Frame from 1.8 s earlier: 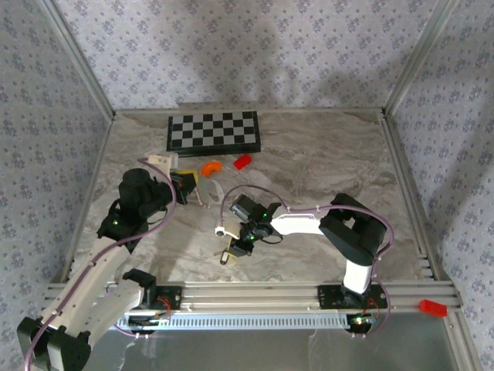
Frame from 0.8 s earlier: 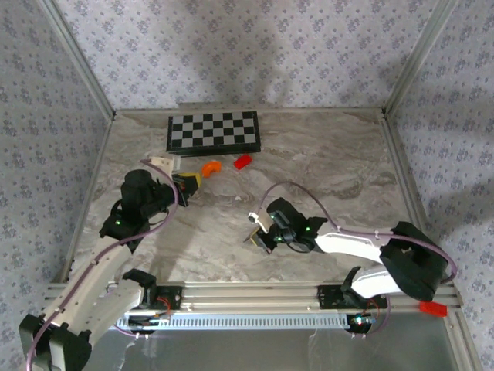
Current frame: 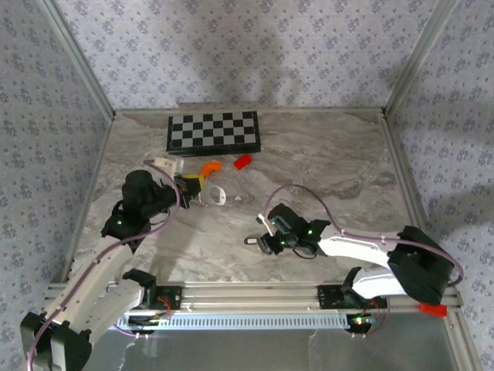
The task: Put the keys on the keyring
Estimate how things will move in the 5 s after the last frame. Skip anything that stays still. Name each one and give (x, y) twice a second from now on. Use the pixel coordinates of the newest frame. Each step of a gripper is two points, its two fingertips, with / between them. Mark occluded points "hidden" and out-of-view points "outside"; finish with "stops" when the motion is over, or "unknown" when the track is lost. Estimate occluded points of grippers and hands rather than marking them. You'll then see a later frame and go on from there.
robot's right gripper: (260, 243)/(267, 238) (255, 231)/(263, 225) (256, 238)/(261, 234) (258, 243)/(260, 241) (259, 242)/(259, 242) (255, 238)/(256, 237) (252, 232)/(252, 232) (259, 234)/(260, 234) (264, 243)/(264, 243) (271, 254)/(271, 253) (270, 256)/(273, 254)

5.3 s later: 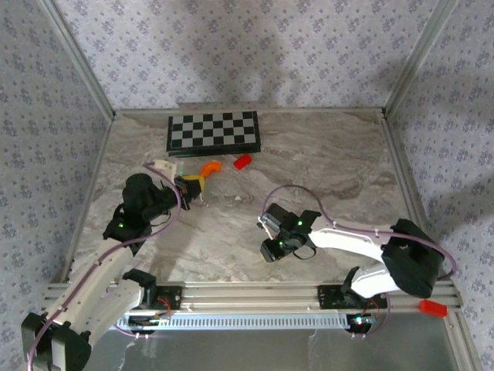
robot's right gripper: (266, 256)/(274, 251) (266, 253)/(273, 250) (268, 254)/(271, 253) (268, 251)/(268, 251) (272, 251)/(272, 251) (276, 254)/(277, 253) (276, 256)/(277, 256) (274, 256)/(275, 255) (268, 253)/(272, 249) (270, 259)/(278, 253) (273, 259)/(278, 255)

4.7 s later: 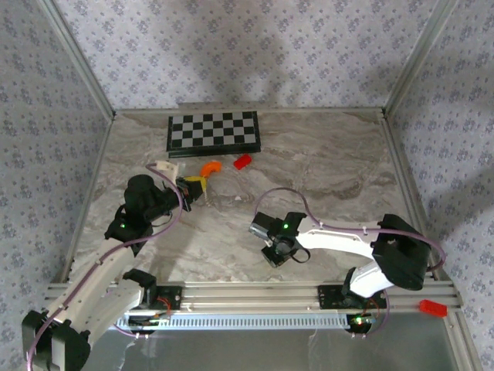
robot's right gripper: (273, 260)/(280, 255) (273, 259)/(278, 256) (275, 259)/(277, 258) (279, 259)/(279, 258) (286, 262)/(286, 262) (284, 262)/(284, 261) (279, 261)/(285, 256) (274, 261)/(284, 253) (278, 265)/(284, 259) stops

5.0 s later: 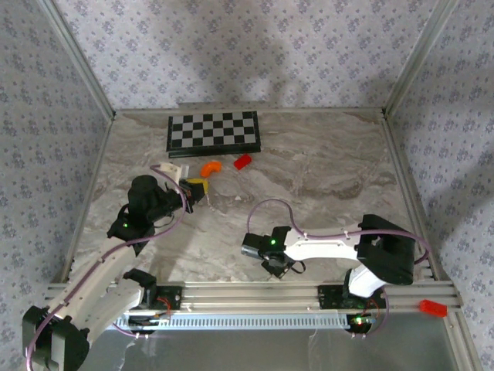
metal keyring plate: (208, 199) (213, 201) (217, 204) (222, 207) (232, 215) (241, 223) (246, 226) (234, 216) (228, 215) stops
key with black tag: (272, 275) (266, 265) (259, 254) (252, 243) (255, 238) (258, 233) (265, 228) (277, 234) (274, 240) (273, 236) hidden
robot's left gripper: (206, 182)/(206, 182) (206, 182)/(206, 182) (207, 183)/(208, 183) (224, 192)/(224, 192) (245, 212)/(245, 213) (247, 214)/(247, 214) (247, 216)/(247, 217) (228, 199)/(228, 199) (218, 198)/(219, 198) stops
robot's right gripper: (280, 266)/(284, 263) (281, 264)/(282, 263) (272, 259)/(272, 258) (261, 251)/(261, 251) (266, 232)/(267, 231) (268, 233)/(268, 232) (275, 232)/(275, 231) (287, 229)/(288, 229) (282, 239)/(283, 238) (275, 229)/(276, 229) (275, 224)/(276, 223)

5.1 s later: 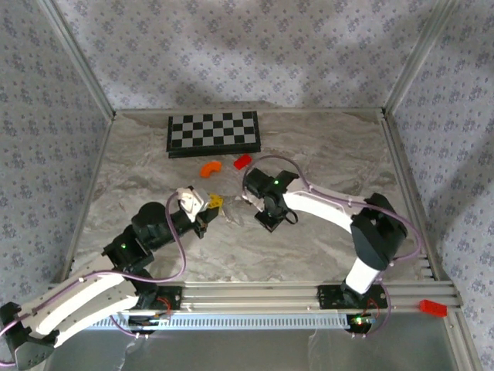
metal keyring plate: (229, 214) (242, 228) (251, 233) (253, 238) stops
robot's left gripper: (221, 199)/(221, 199) (234, 212)/(234, 212) (248, 222)/(248, 223) stops
robot's right gripper: (271, 222)/(271, 222) (268, 218)/(268, 217) (262, 230)/(262, 229) stops

